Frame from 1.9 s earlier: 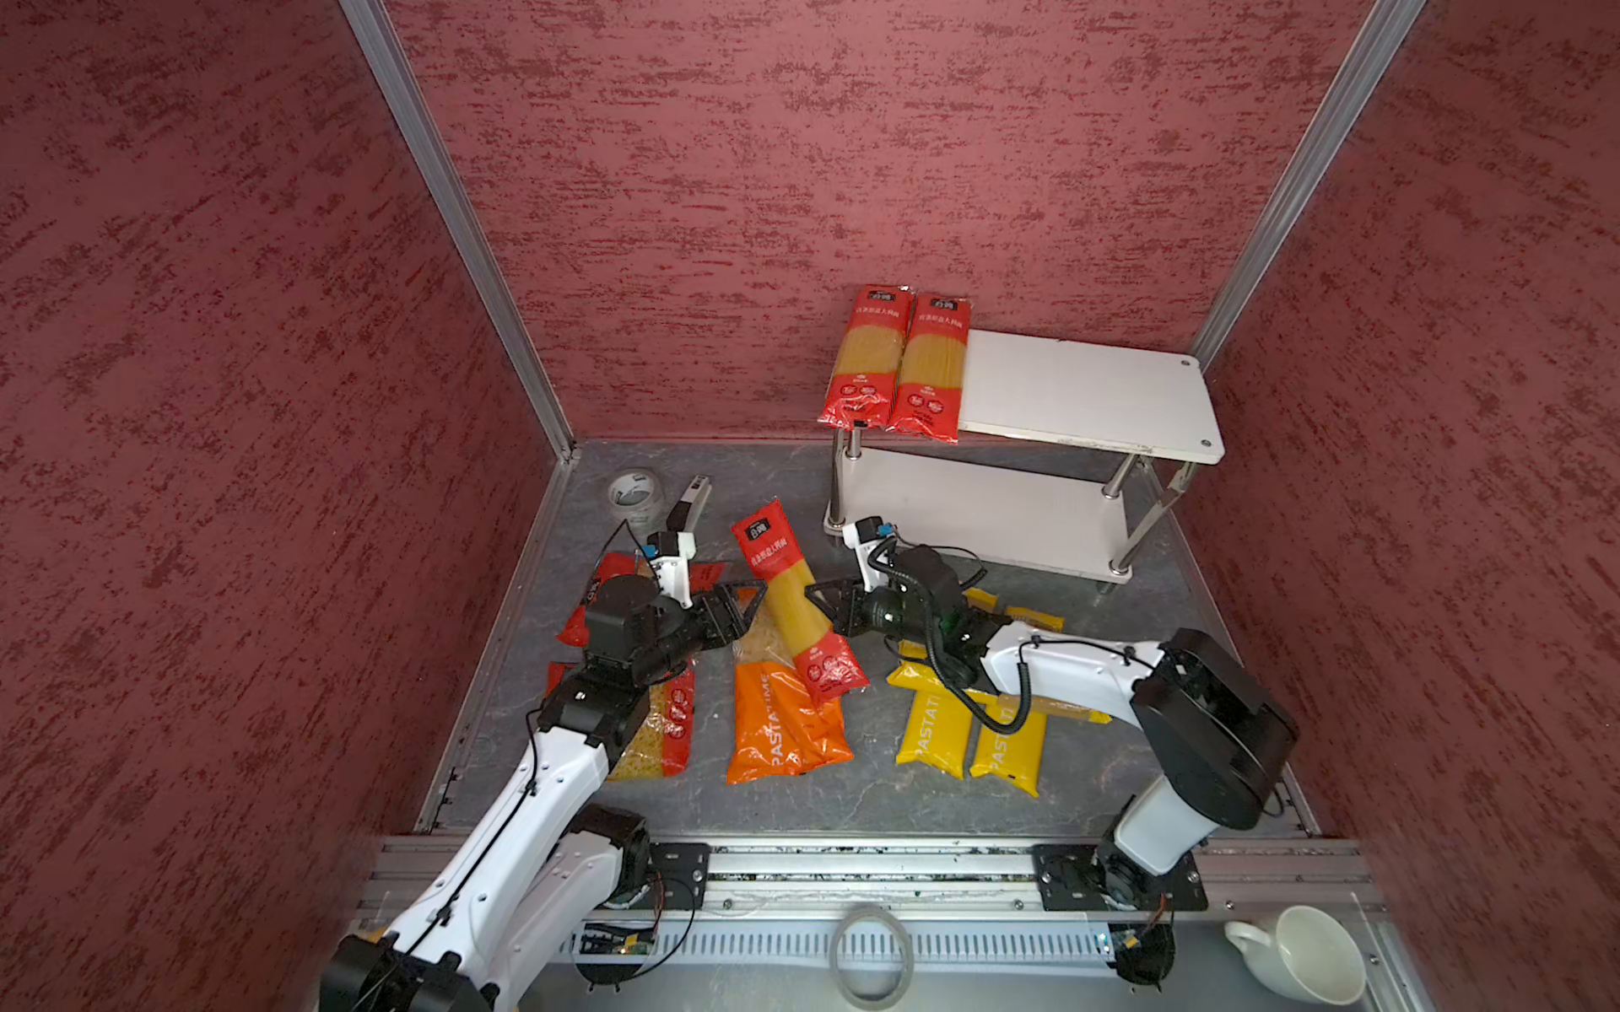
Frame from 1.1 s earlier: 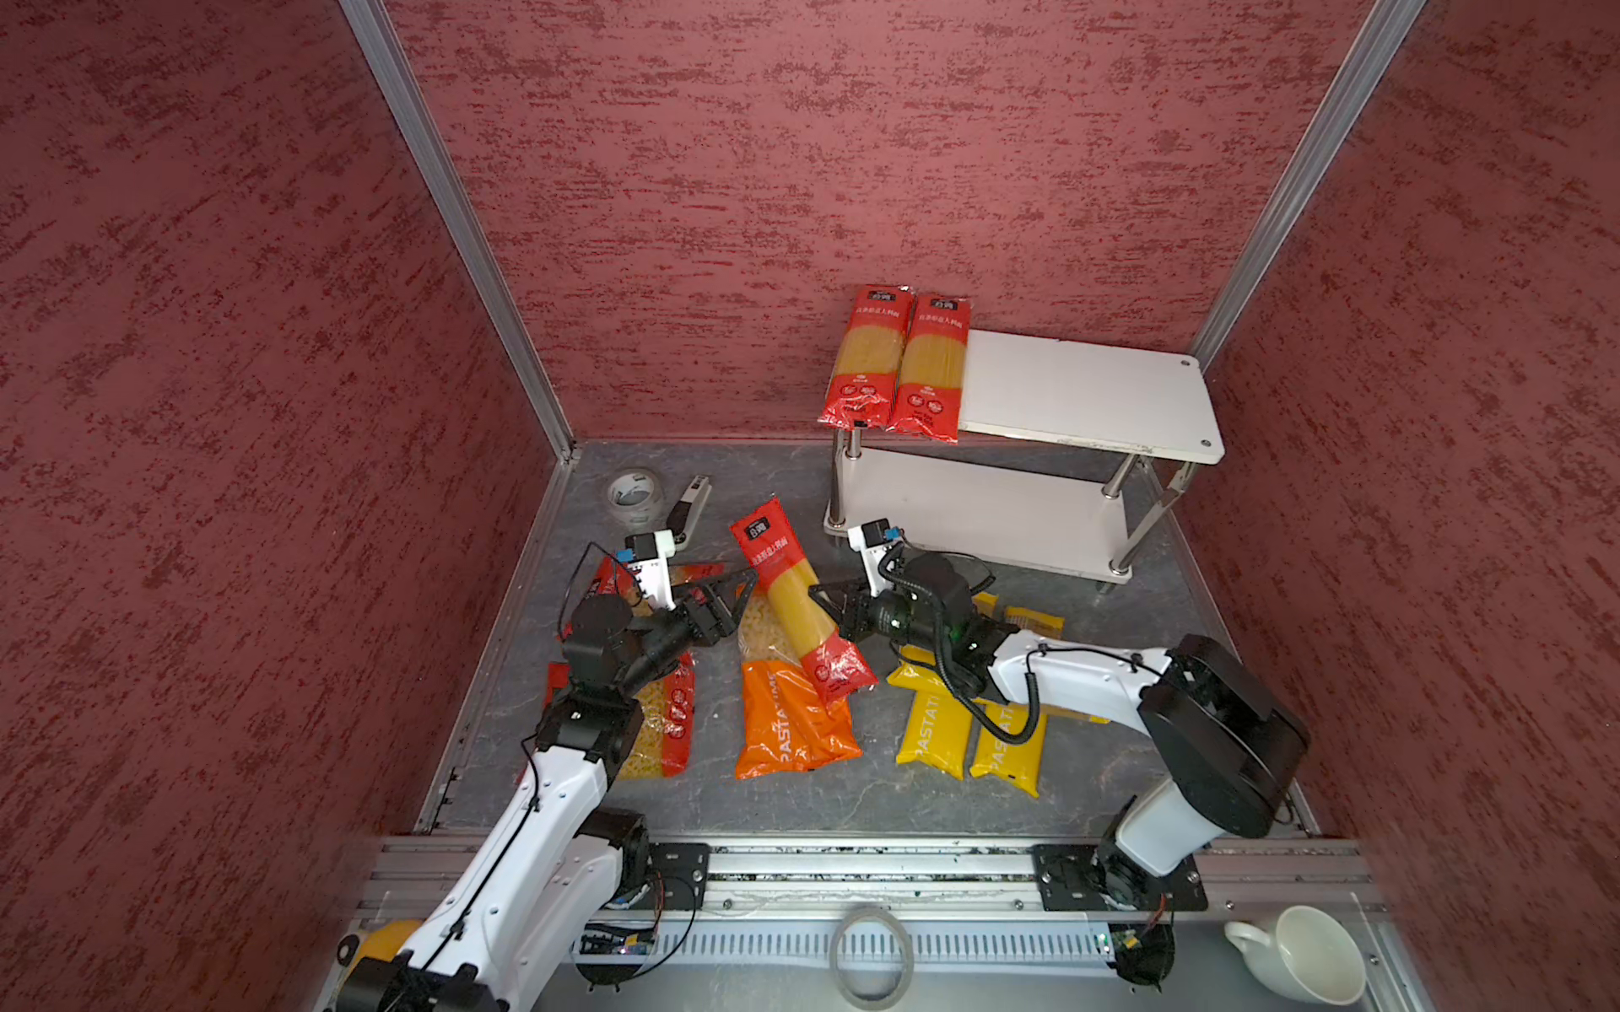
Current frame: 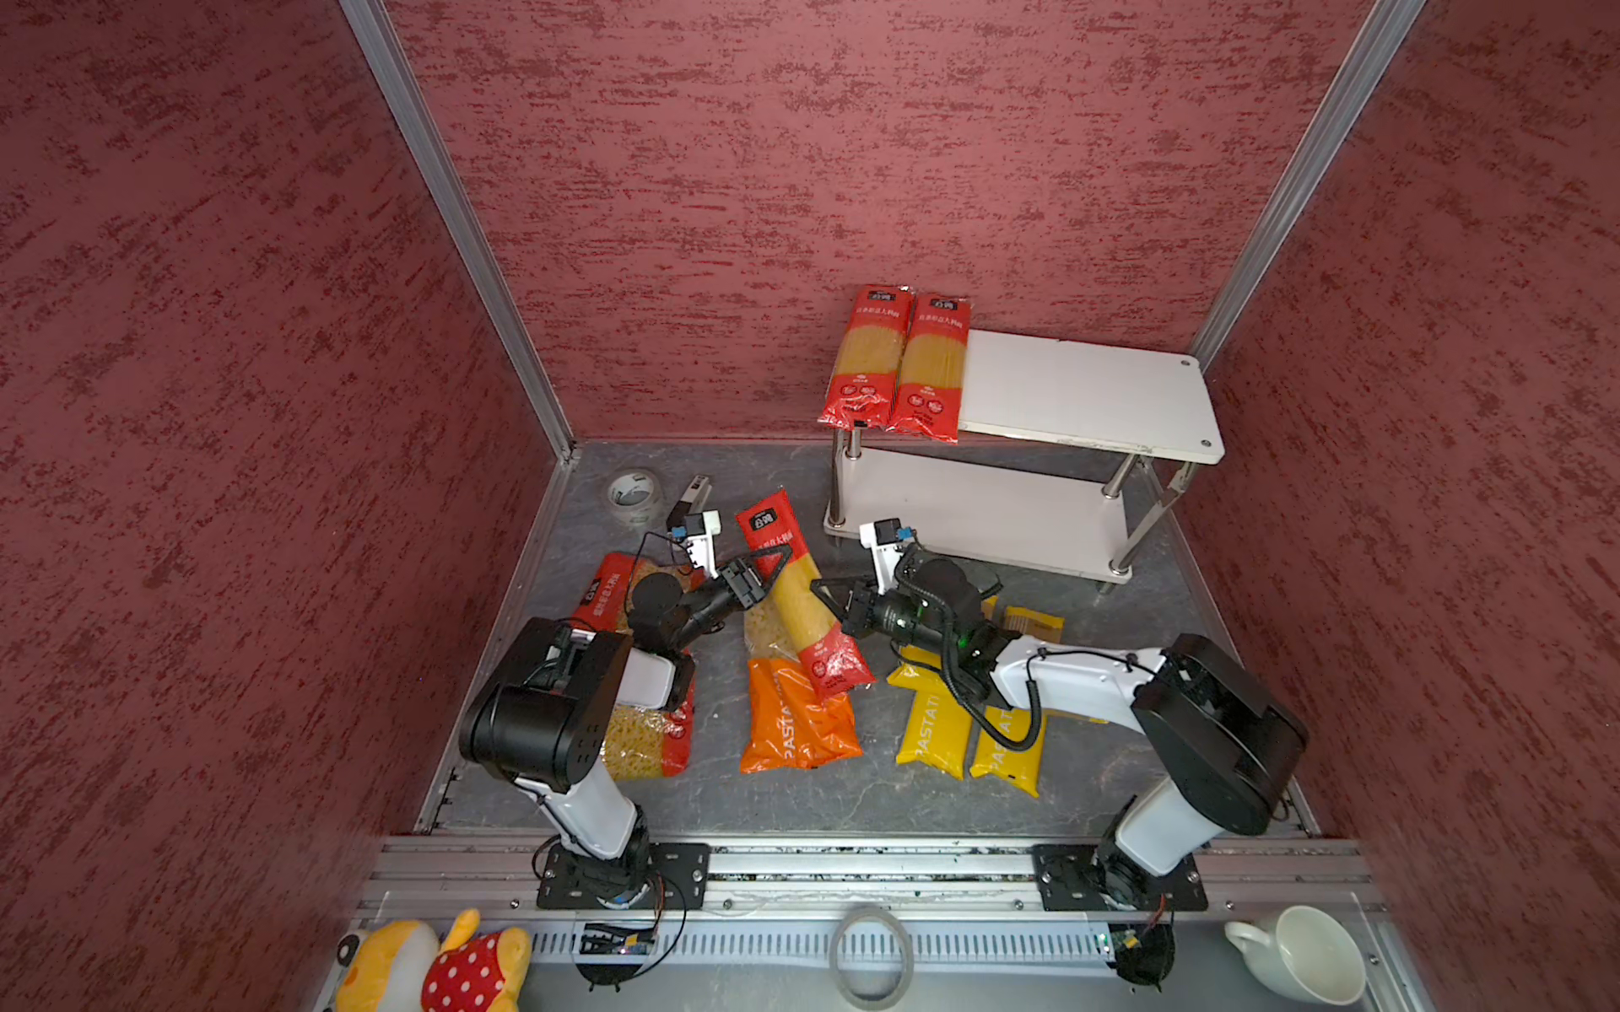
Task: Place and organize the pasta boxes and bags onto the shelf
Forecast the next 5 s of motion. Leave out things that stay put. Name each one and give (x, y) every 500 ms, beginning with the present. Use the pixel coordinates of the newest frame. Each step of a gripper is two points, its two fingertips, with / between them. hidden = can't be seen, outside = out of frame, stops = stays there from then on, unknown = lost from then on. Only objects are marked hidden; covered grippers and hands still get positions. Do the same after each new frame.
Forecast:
red spaghetti bag: (805, 595) (799, 588) (787, 544) (791, 506) (799, 491) (808, 475) (822, 460) (866, 429) (940, 376) (1015, 342) (1015, 373)
robot's left gripper: (780, 553)/(790, 549) (783, 551)/(786, 549) (766, 487)/(771, 489) (779, 459)/(783, 461) (787, 439)/(790, 442) (786, 432)/(793, 435) (815, 474)/(823, 477) (831, 466)/(842, 472) (823, 483)/(840, 491) (818, 511)/(835, 515) (820, 518)/(837, 521)
robot's right gripper: (811, 583)/(812, 583) (816, 563)/(825, 559) (838, 582)/(860, 567) (828, 603)/(846, 584) (826, 589)/(828, 583) (829, 584)/(830, 580) (852, 550)/(854, 546) (869, 538)/(871, 535) (945, 464)/(947, 463) (1026, 406)/(1028, 408) (1017, 420)/(1018, 425)

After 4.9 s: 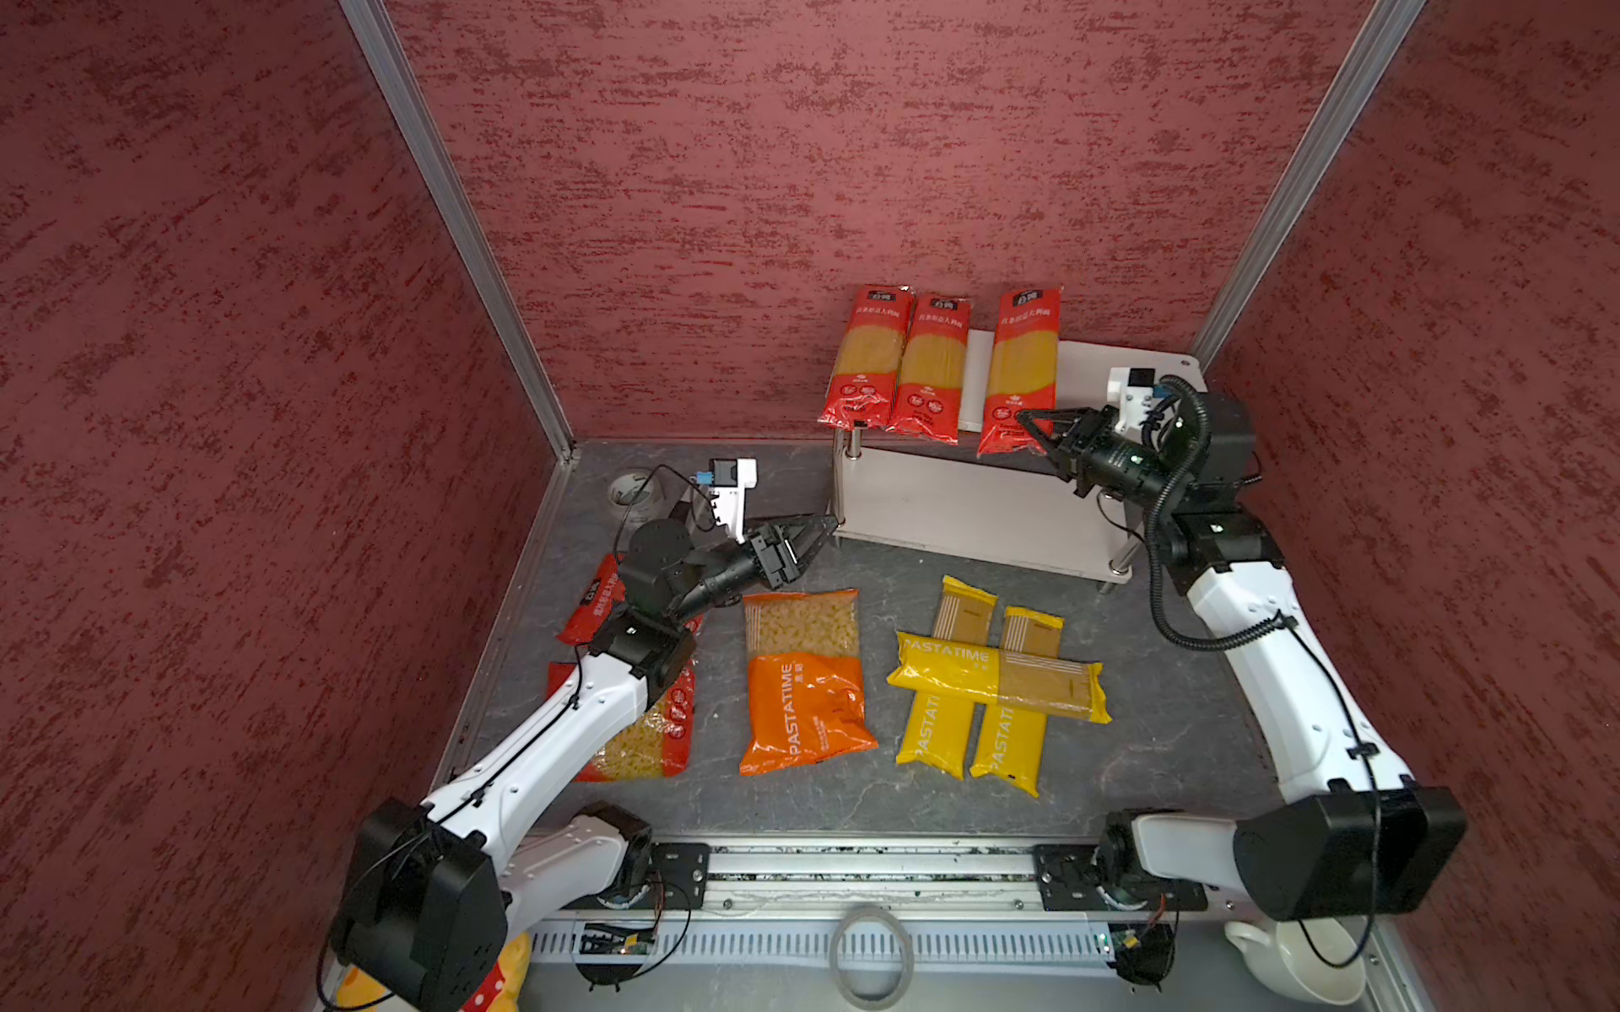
robot's left gripper: (818, 518)/(835, 521) (824, 521)/(841, 522) (827, 523)/(844, 524) (827, 523)/(844, 525) (829, 520)/(849, 525) (880, 563)/(904, 574) (891, 620)/(919, 633) (885, 651)/(915, 661) (837, 656)/(865, 655) (782, 641)/(809, 637) (840, 650)/(869, 652)
robot's right gripper: (1023, 413)/(1024, 418) (1009, 414)/(1009, 420) (995, 406)/(995, 412) (998, 402)/(1000, 424) (996, 442)/(1001, 467) (967, 512)/(978, 527) (918, 585)/(937, 597) (913, 601)/(933, 614) (912, 612)/(934, 626) stops

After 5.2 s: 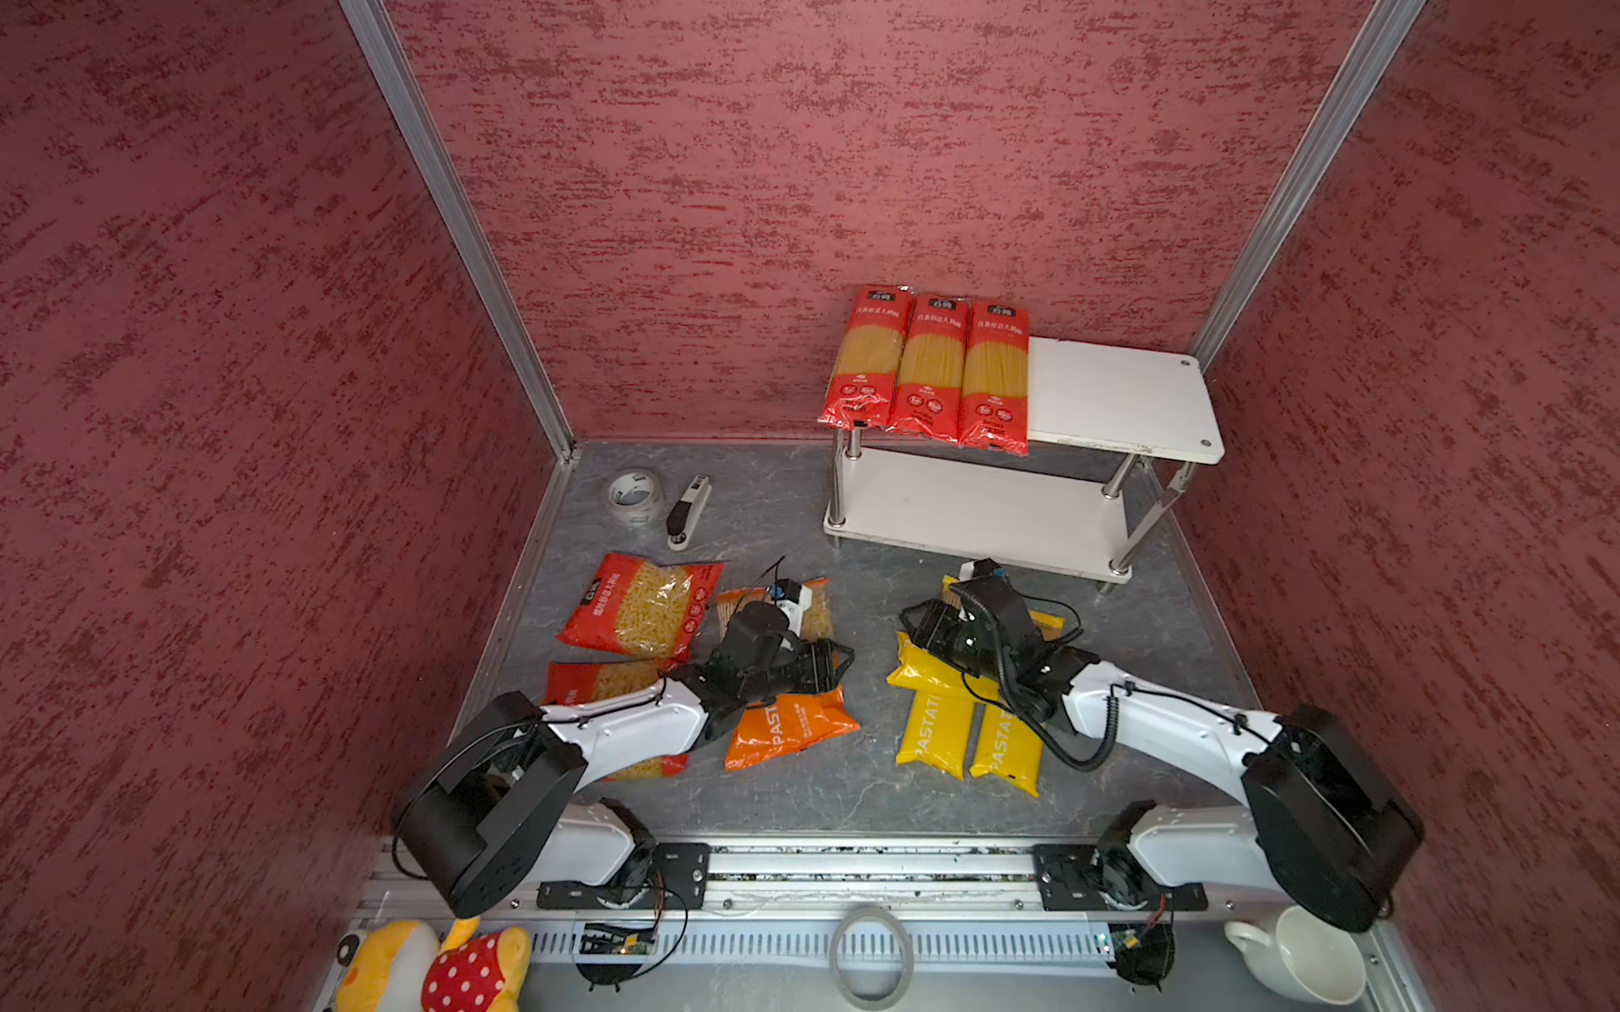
yellow spaghetti bag: (1000, 678) (1000, 678) (1000, 678) (1000, 678) (994, 678) (981, 677) (967, 676) (960, 676) (961, 676) (947, 677) (924, 677)
robot's left gripper: (824, 656)/(853, 656) (831, 637)/(859, 635) (860, 646)/(889, 648) (857, 668)/(886, 669) (884, 671)/(915, 669) (896, 669)/(926, 667) (880, 656)/(911, 653) (847, 637)/(881, 635) (882, 686)/(918, 691) (884, 685)/(918, 684) (876, 652)/(909, 648)
robot's right gripper: (902, 615)/(925, 629) (900, 619)/(923, 633) (900, 619)/(923, 633) (917, 626)/(948, 636) (1015, 622)/(1061, 645) (1064, 654)/(1105, 686) (1015, 662)/(1048, 688) (982, 672)/(1023, 698) (983, 625)/(1024, 643) (946, 647)/(981, 662) (924, 686)/(958, 701)

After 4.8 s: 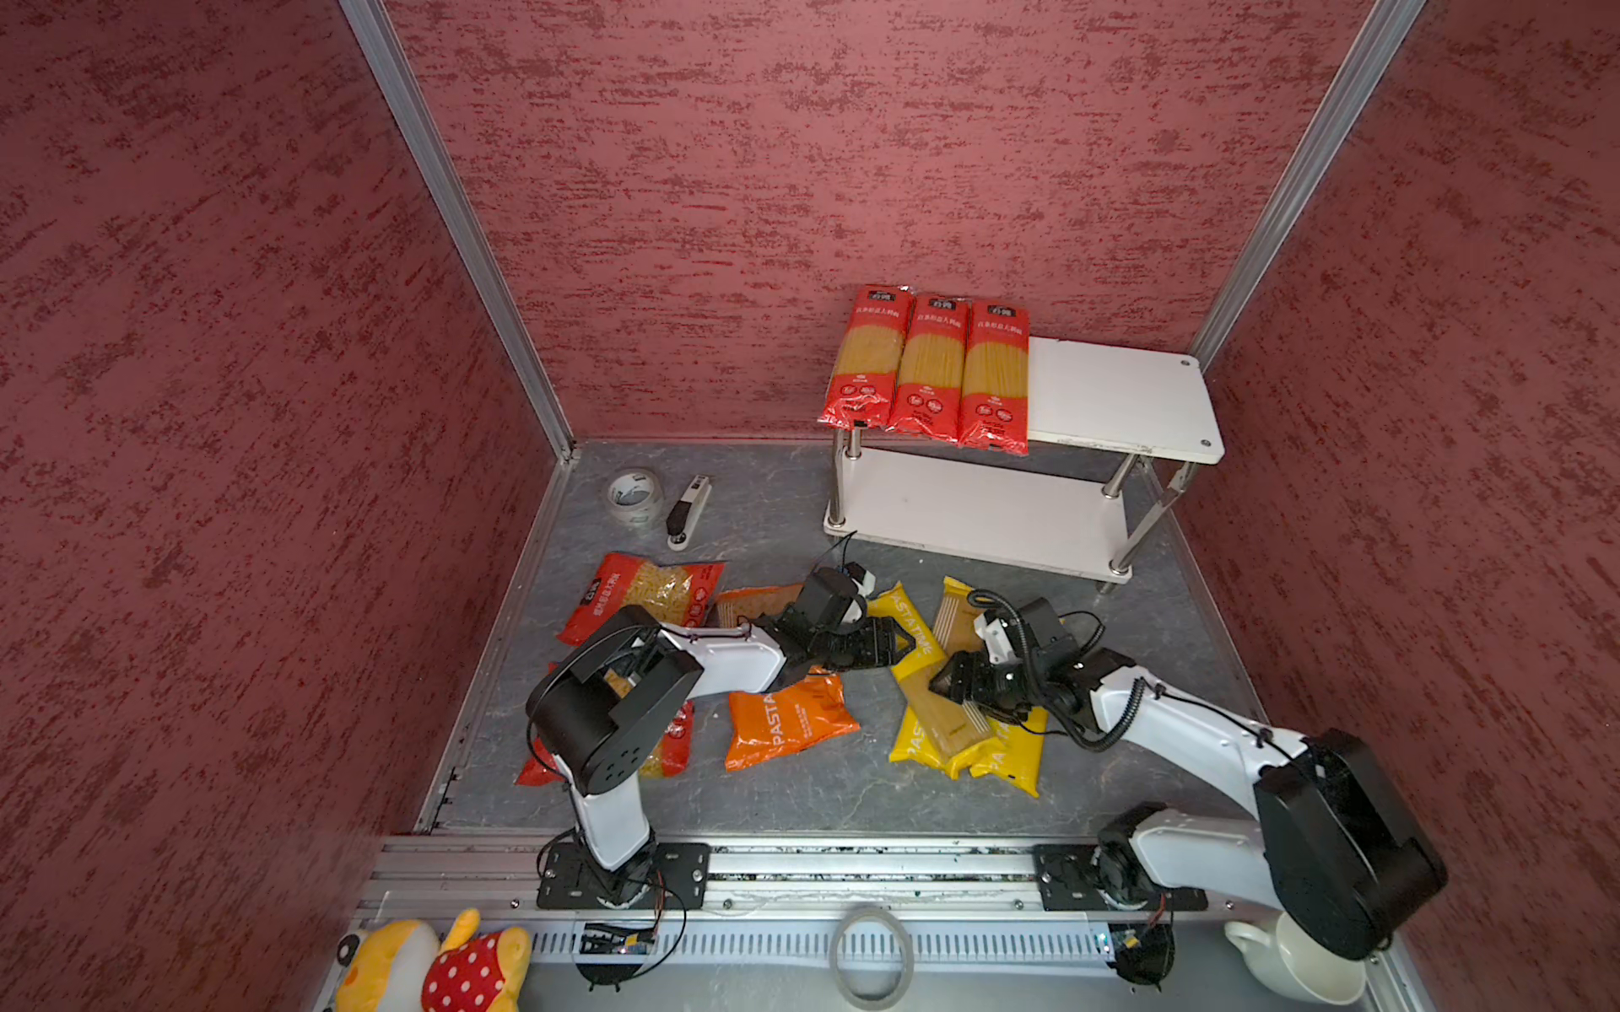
yellow spaghetti bag: (929, 678) (916, 675) (904, 672) (897, 668) (893, 665) (886, 665) (891, 643) (850, 610) (848, 582) (853, 559) (871, 501)
robot's left gripper: (881, 651)/(914, 646) (874, 688)/(909, 688) (877, 692)/(907, 688) (877, 692)/(901, 688) (879, 688)/(899, 683) (862, 681)/(886, 674) (824, 639)/(850, 631) (823, 606)/(847, 605) (853, 562)/(861, 566) (860, 541)/(866, 544) (880, 482)/(885, 484)
robot's right gripper: (929, 688)/(963, 702) (936, 670)/(966, 683) (911, 688)/(928, 697) (903, 684)/(915, 695) (898, 689)/(903, 695) (892, 683)/(894, 685) (895, 670)/(896, 671) (867, 652)/(868, 651) (863, 629)/(863, 628) (867, 613)/(869, 605) (880, 619)/(886, 607)

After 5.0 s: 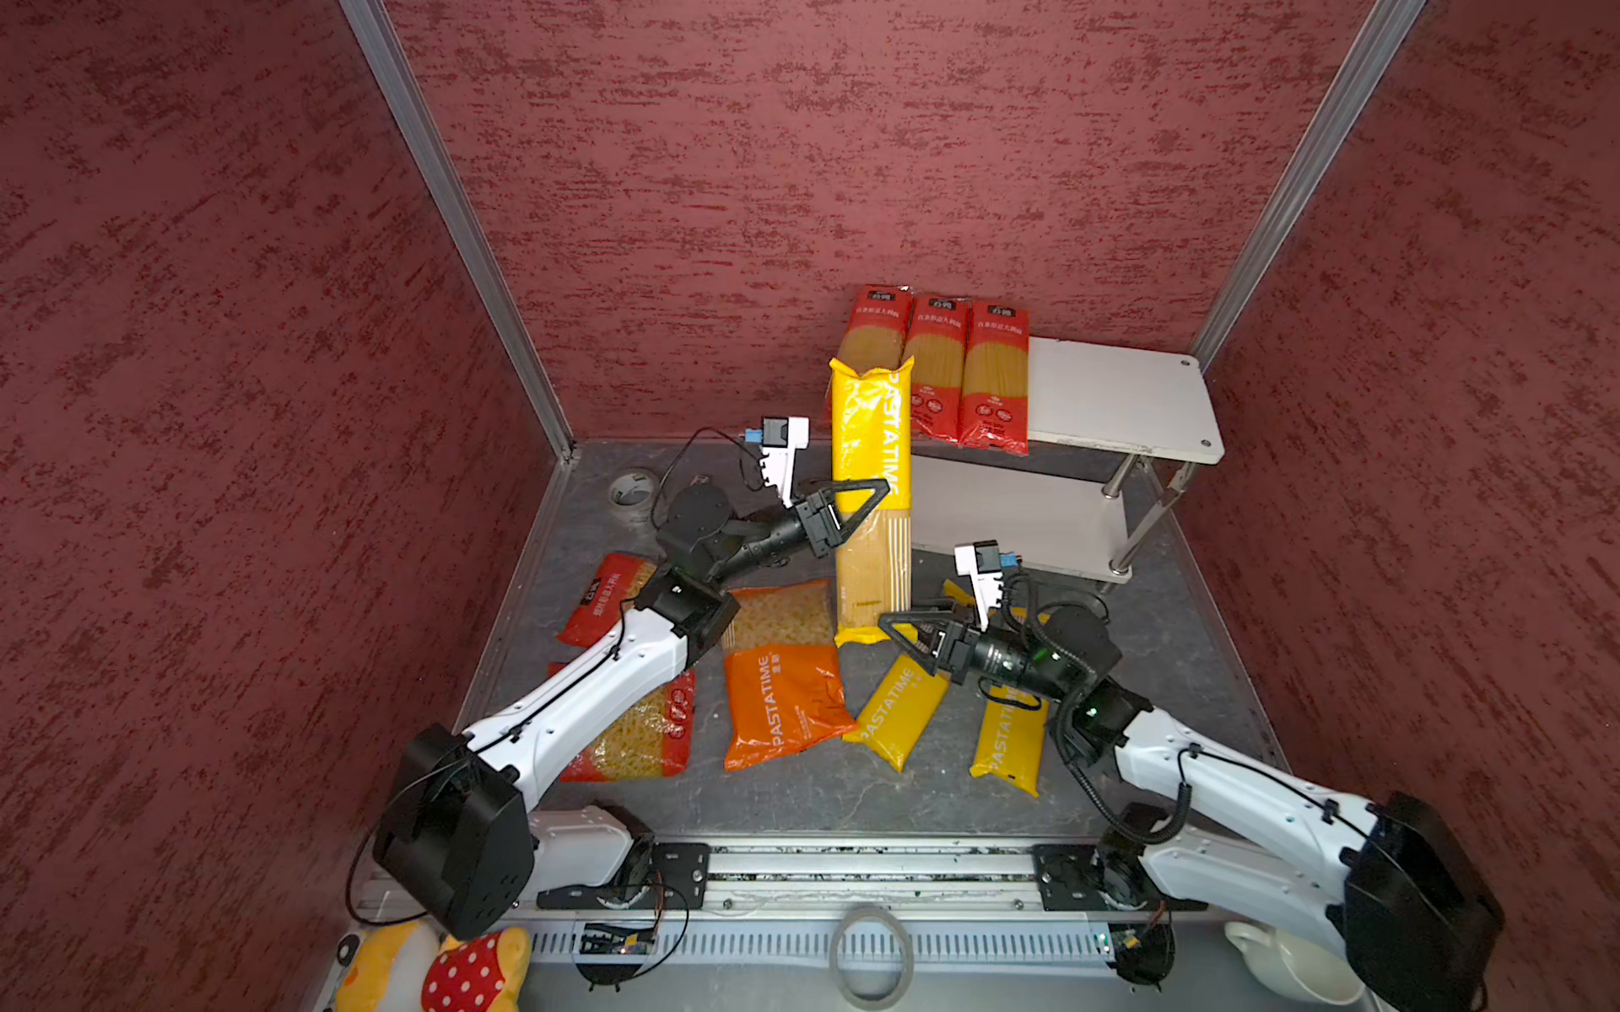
yellow spaghetti bag: (871, 501) (902, 461) (926, 440) (969, 401) (1040, 351) (1074, 366) (1068, 385) stops
robot's left gripper: (880, 481)/(885, 484) (913, 438)/(917, 440) (934, 419)/(940, 420) (945, 395)/(961, 395) (941, 400)/(958, 399) (902, 455)/(919, 452) (888, 478)/(906, 475) (894, 481)/(911, 478) (894, 482)/(912, 479) (899, 513)/(921, 512) (911, 584)/(940, 588)
robot's right gripper: (880, 619)/(886, 607) (893, 579)/(895, 572) (916, 554)/(916, 551) (942, 523)/(943, 521) (1019, 438)/(1020, 440) (1073, 428)/(1073, 435) (1059, 437)/(1057, 445) (1052, 432)/(1050, 440) (1051, 432)/(1047, 447) (1014, 491)/(1016, 505) (955, 585)/(967, 594)

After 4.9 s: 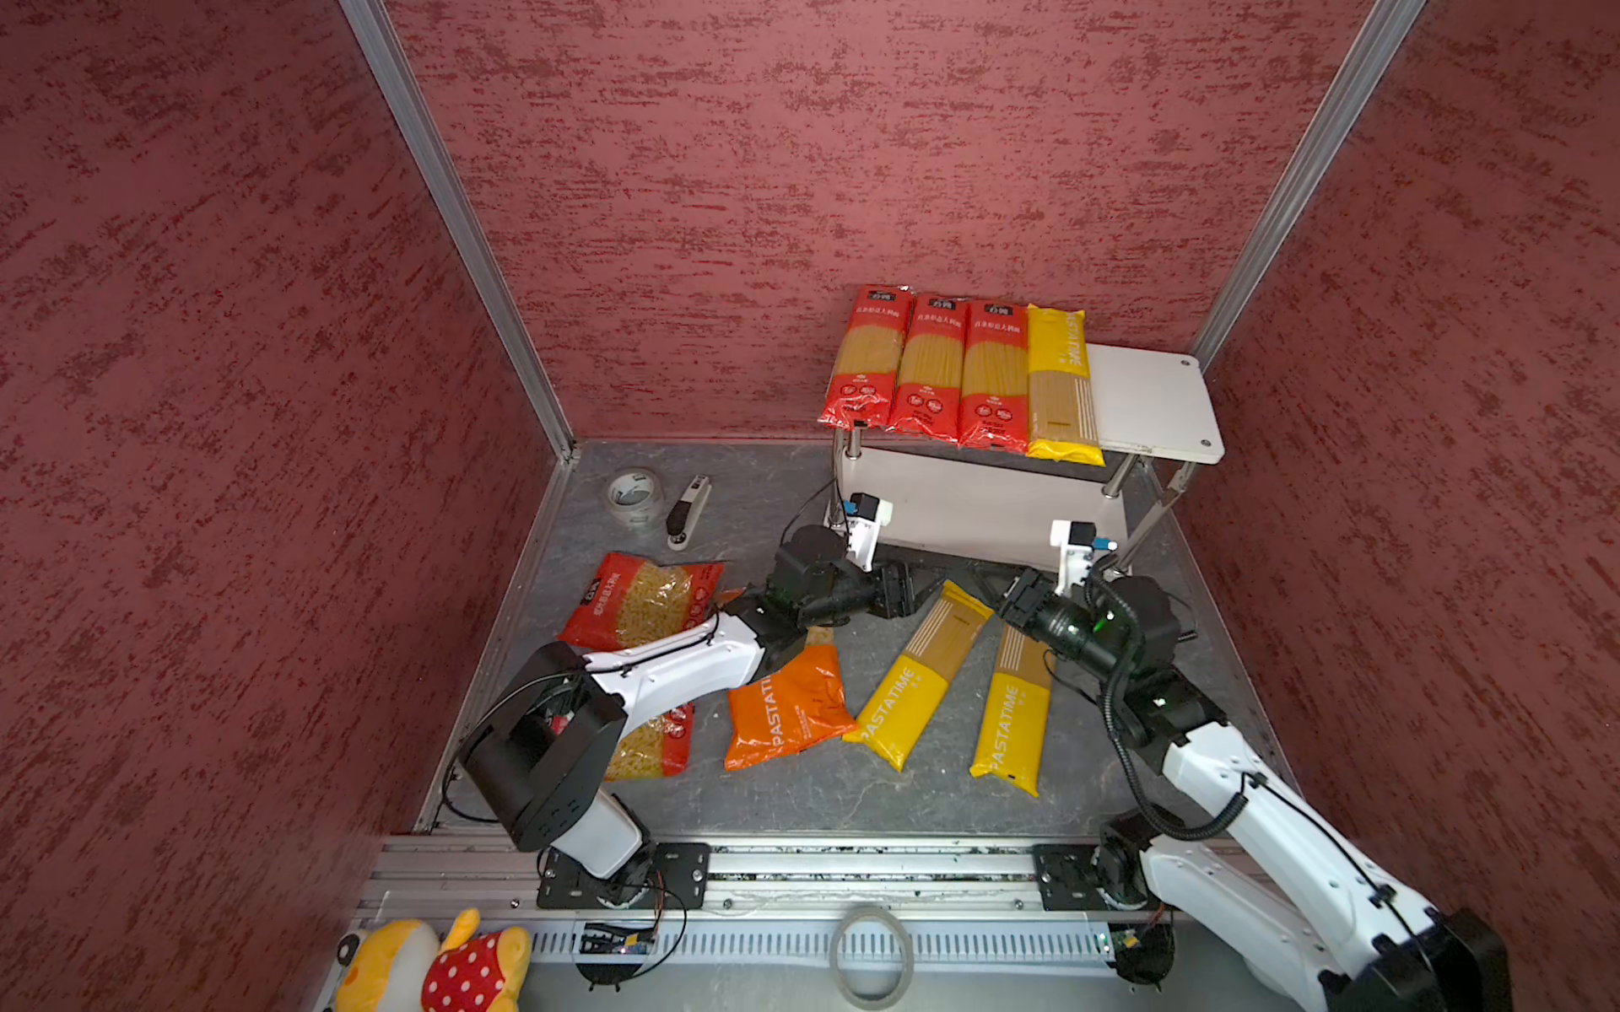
yellow spaghetti bag: (919, 676) (919, 676) (918, 674) (913, 673) (897, 675) (902, 671) (901, 643) (880, 633) (861, 643) stops
robot's left gripper: (916, 568)/(944, 573) (898, 628)/(931, 633) (886, 655)/(920, 660) (889, 664)/(922, 666) (873, 650)/(906, 652) (866, 638)/(901, 642) (833, 603)/(868, 605) (817, 608)/(854, 611) (839, 627)/(875, 634) (882, 685)/(918, 698) (888, 704)/(924, 717)
robot's right gripper: (967, 564)/(978, 573) (943, 636)/(959, 650) (942, 666)/(959, 683) (933, 665)/(937, 671) (917, 663)/(918, 665) (910, 657)/(911, 659) (925, 615)/(925, 616) (885, 612)/(886, 613) (874, 616)/(879, 635) (909, 588)/(926, 599) (902, 578)/(927, 584)

